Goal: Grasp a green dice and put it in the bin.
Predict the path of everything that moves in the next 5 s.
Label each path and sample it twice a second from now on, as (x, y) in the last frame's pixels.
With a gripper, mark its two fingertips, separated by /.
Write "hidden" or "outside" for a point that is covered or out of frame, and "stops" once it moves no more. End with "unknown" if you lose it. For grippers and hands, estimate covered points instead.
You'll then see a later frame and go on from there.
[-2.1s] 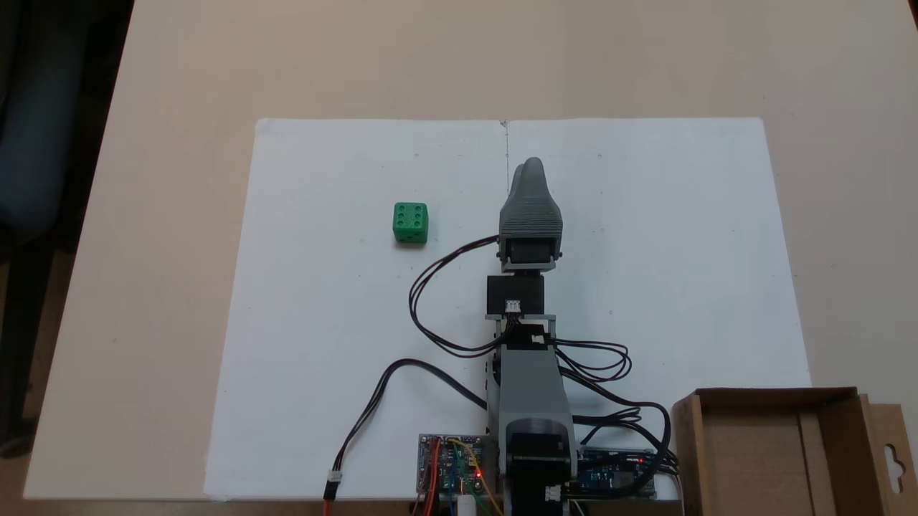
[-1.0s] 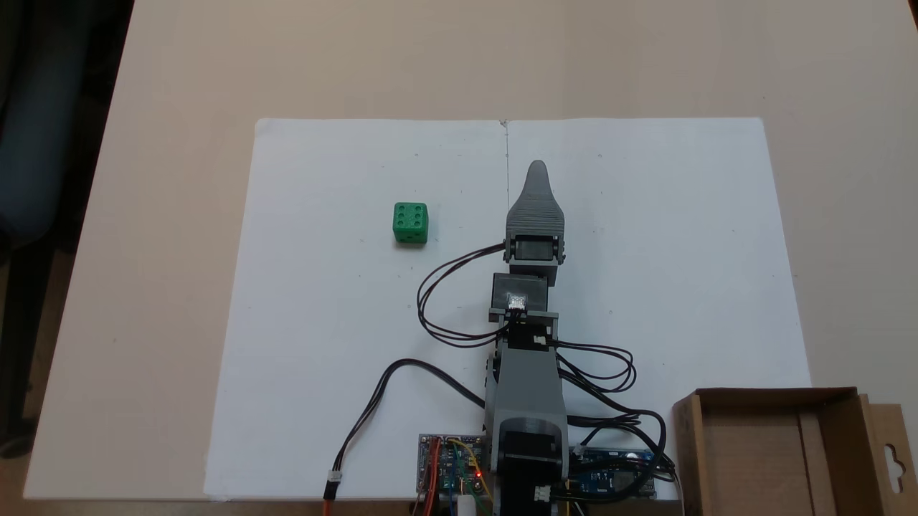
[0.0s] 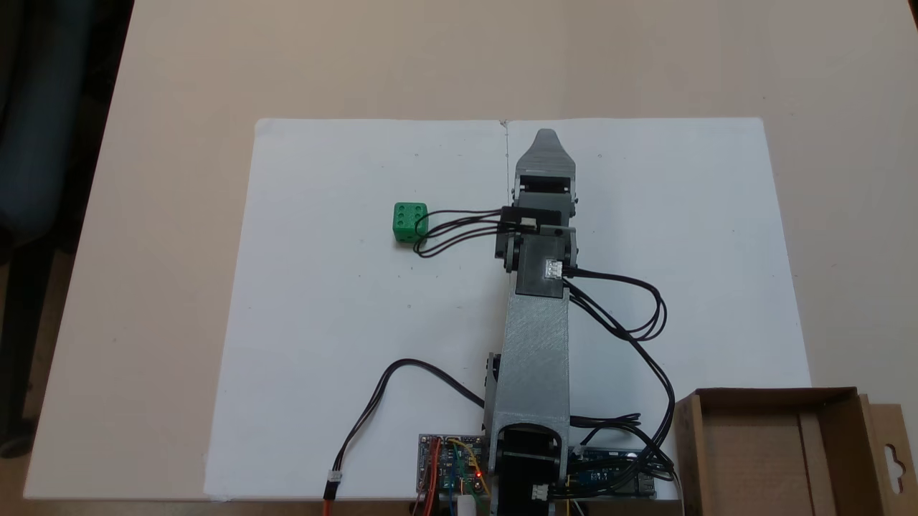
gripper: (549, 92)/(543, 142) (544, 130)/(528, 188) (481, 185)/(478, 243) (461, 170)/(452, 225) (445, 147)/(434, 200) (410, 134)/(403, 188) (402, 143)/(396, 193) (406, 133)/(395, 181) (395, 132)/(385, 181) (388, 137)/(379, 186) (385, 150)/(376, 197)

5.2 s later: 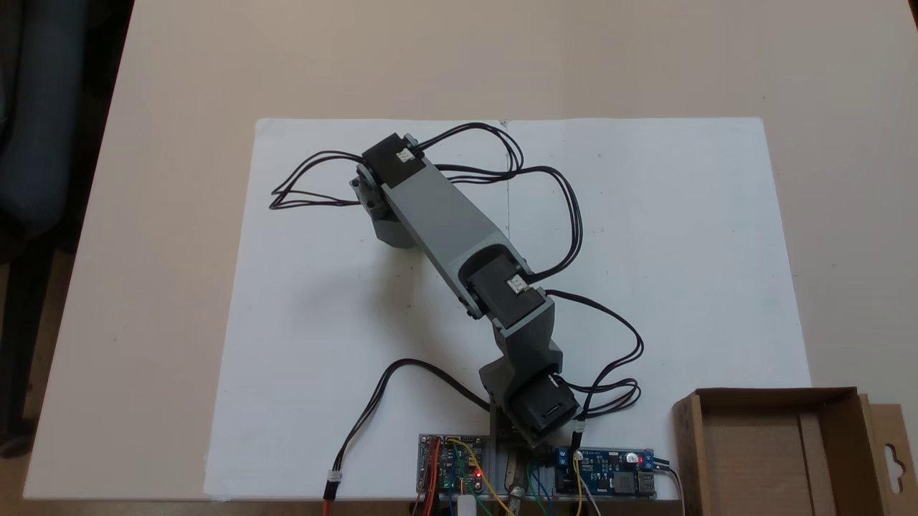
gripper: (384, 152)/(376, 199) (385, 158)/(376, 203) (388, 160)/(379, 204) (393, 174)/(384, 216) (387, 182)/(381, 217) (387, 182)/(381, 217) (390, 179)/(383, 215) (393, 174)/(385, 211) (396, 171)/(388, 208) (394, 188)/(389, 210) (399, 164)/(396, 188)

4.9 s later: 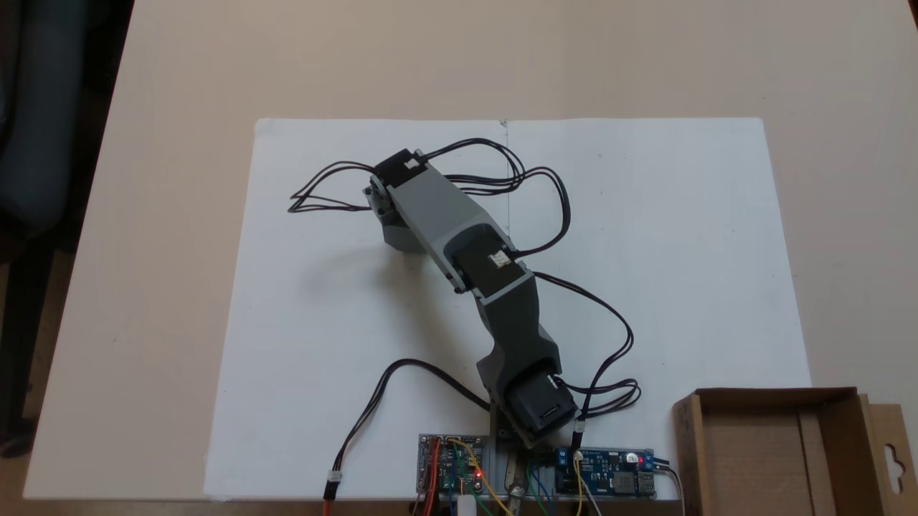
gripper: (391, 181)/(386, 203) (464, 84)/(461, 110) (687, 82)/(665, 109) (844, 224)/(808, 236) (911, 398)/(870, 391) (898, 465)/(859, 454) outside/(877, 462) outside/(897, 191) outside/(645, 21) (559, 61)/(545, 114) (539, 75)/(527, 115)

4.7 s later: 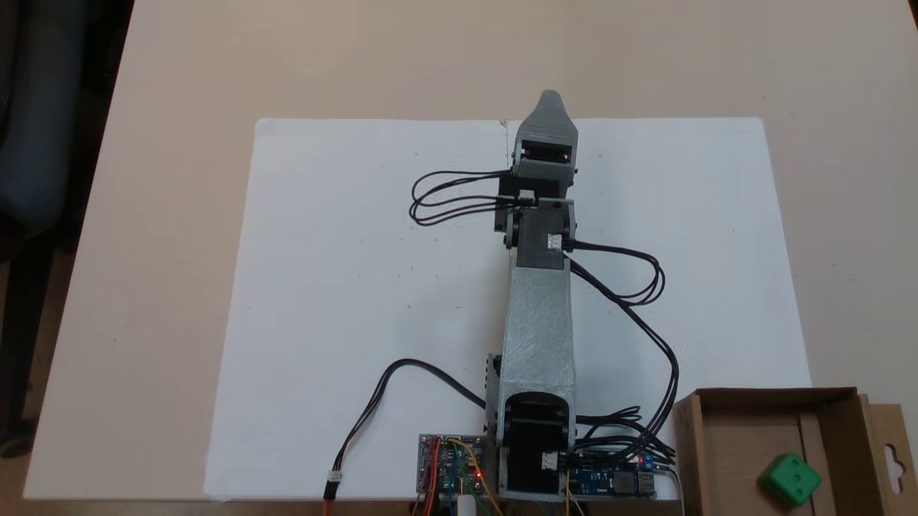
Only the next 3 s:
gripper: (550, 54)/(538, 103) (535, 89)/(524, 125) (529, 161)/(520, 188) (538, 167)/(526, 174) (545, 182)/(533, 173) (540, 182)/(533, 173) (534, 182)/(533, 173)

